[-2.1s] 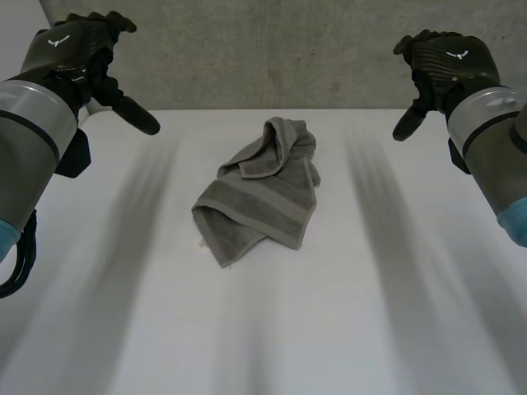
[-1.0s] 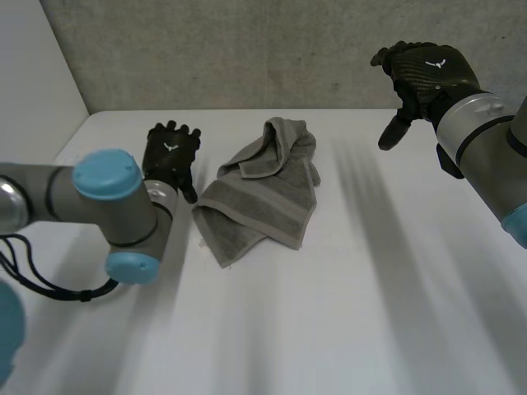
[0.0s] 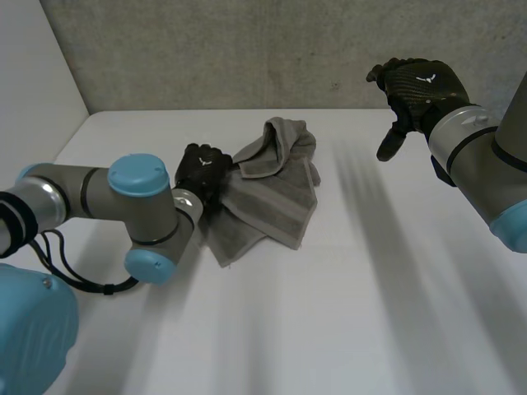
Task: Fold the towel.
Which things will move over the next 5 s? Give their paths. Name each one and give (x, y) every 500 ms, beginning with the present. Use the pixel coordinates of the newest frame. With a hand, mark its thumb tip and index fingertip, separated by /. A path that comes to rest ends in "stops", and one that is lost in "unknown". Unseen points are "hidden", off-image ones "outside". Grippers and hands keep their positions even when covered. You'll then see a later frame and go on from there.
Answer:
grey towel: (262, 191) (249, 136) (214, 235) (206, 235) (193, 229) (189, 226) (205, 207) (224, 196) (209, 248) (196, 243) (204, 251)
left hand: (214, 206)/(228, 163) (216, 70)/(221, 45) (161, 149)/(166, 136) (138, 160)/(139, 147) (117, 140)/(116, 125) (119, 128)/(121, 111) (124, 120)/(129, 101) (122, 127)/(127, 106) (119, 177)/(120, 161) (96, 165)/(97, 137) (113, 205)/(105, 124)
right hand: (382, 157)/(369, 79) (389, 148)/(378, 67) (370, 173)/(345, 97) (307, 239)/(282, 202) (310, 215)/(285, 183) (317, 227)/(282, 175) (321, 200)/(291, 148) (322, 158)/(301, 123) (327, 226)/(287, 174) (366, 282)/(324, 231) (357, 316)/(322, 260)

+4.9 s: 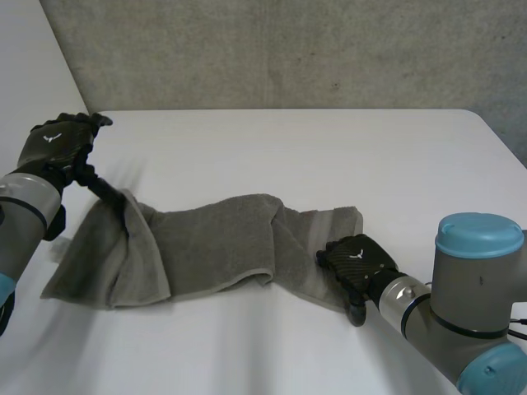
grey towel: (204, 251) (203, 253) (206, 253) (207, 253) (207, 253) (207, 253) (207, 253) (207, 253) (208, 253) (209, 253) (216, 252)
left hand: (119, 202)/(109, 123) (88, 219)/(90, 130) (86, 270)/(113, 183) (84, 299)/(117, 220) (81, 314)/(113, 244) (84, 306)/(112, 243) (87, 298)/(111, 242) (89, 300)/(111, 246) (87, 292)/(107, 245) (86, 248)/(92, 223) (110, 204)/(118, 187)
right hand: (357, 321)/(320, 262) (353, 294)/(329, 255) (372, 257)/(365, 232) (374, 251)/(364, 231) (370, 255)/(356, 236) (370, 256)/(355, 235) (370, 257)/(354, 234) (370, 258)/(354, 234) (372, 251)/(357, 228) (379, 235)/(364, 212) (387, 192)/(371, 177)

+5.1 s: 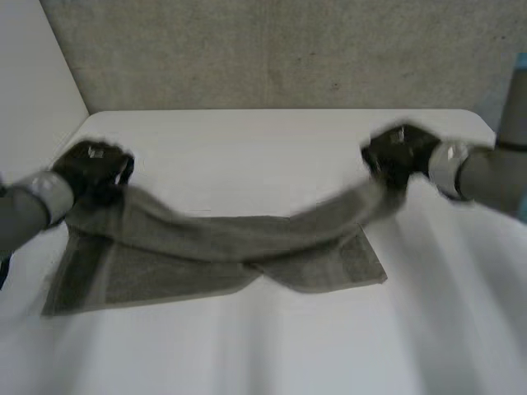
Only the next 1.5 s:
grey towel: (217, 252) (288, 43) (250, 169) (240, 187)
left hand: (116, 196)/(125, 179) outside (122, 161)/(125, 149) (88, 183)/(91, 170)
right hand: (389, 182)/(372, 170) outside (369, 161)/(353, 143) (407, 178)/(390, 160)

